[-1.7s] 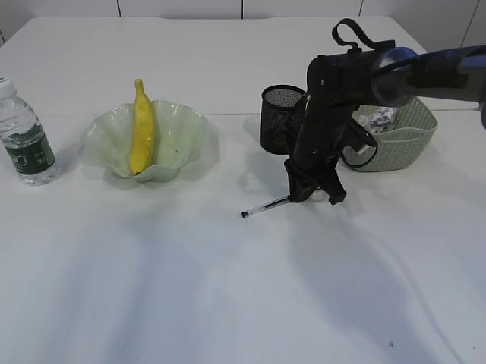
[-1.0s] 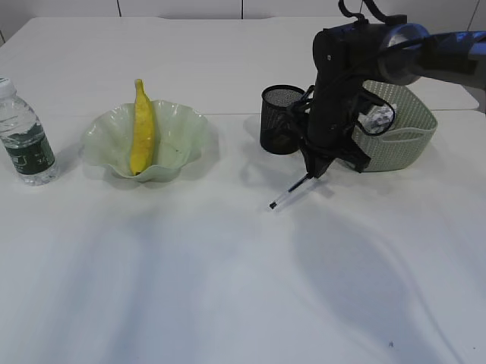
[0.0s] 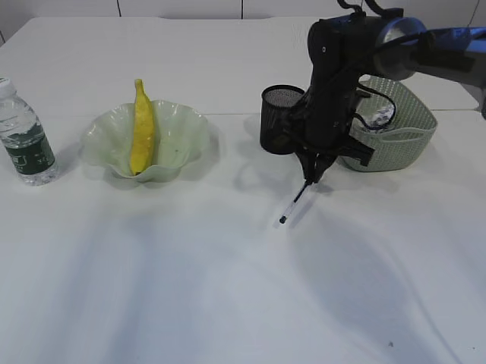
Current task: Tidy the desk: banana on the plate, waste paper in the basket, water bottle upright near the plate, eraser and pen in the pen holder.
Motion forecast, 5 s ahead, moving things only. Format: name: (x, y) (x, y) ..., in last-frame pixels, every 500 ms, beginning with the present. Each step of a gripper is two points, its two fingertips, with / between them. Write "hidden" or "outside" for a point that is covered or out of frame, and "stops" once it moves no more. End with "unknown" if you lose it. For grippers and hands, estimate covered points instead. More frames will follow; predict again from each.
clear pen with black cap: (305, 187) (304, 166) (302, 145) (308, 134) (321, 105) (334, 72) (338, 48) (327, 22) (311, 3) hidden hidden
robot's right gripper: (311, 176)/(316, 178) (307, 177)/(312, 178) (306, 130)/(311, 131) (311, 119)/(316, 120) (323, 88)/(329, 88) (340, 55)/(346, 55) (340, 23)/(346, 23) outside outside outside outside

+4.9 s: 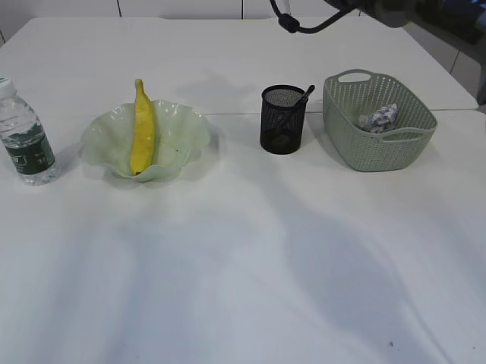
clear pen with black cap: hidden hidden (278, 11) (274, 29) (269, 36) (263, 54) (269, 67) (272, 77) (271, 76) (271, 76) (278, 110)
robot's right gripper: outside outside outside (269, 12)/(273, 10) (266, 22)/(270, 20) (260, 39)/(264, 37) (263, 51)/(268, 49) (269, 66)/(273, 64) (267, 64)/(271, 62) stops

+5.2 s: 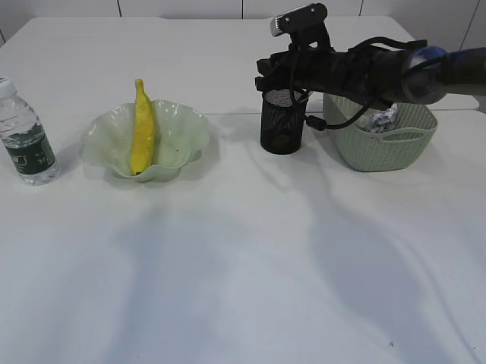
robot's right gripper: (263, 66)/(274, 62) (271, 34)/(283, 30) outside outside outside stops

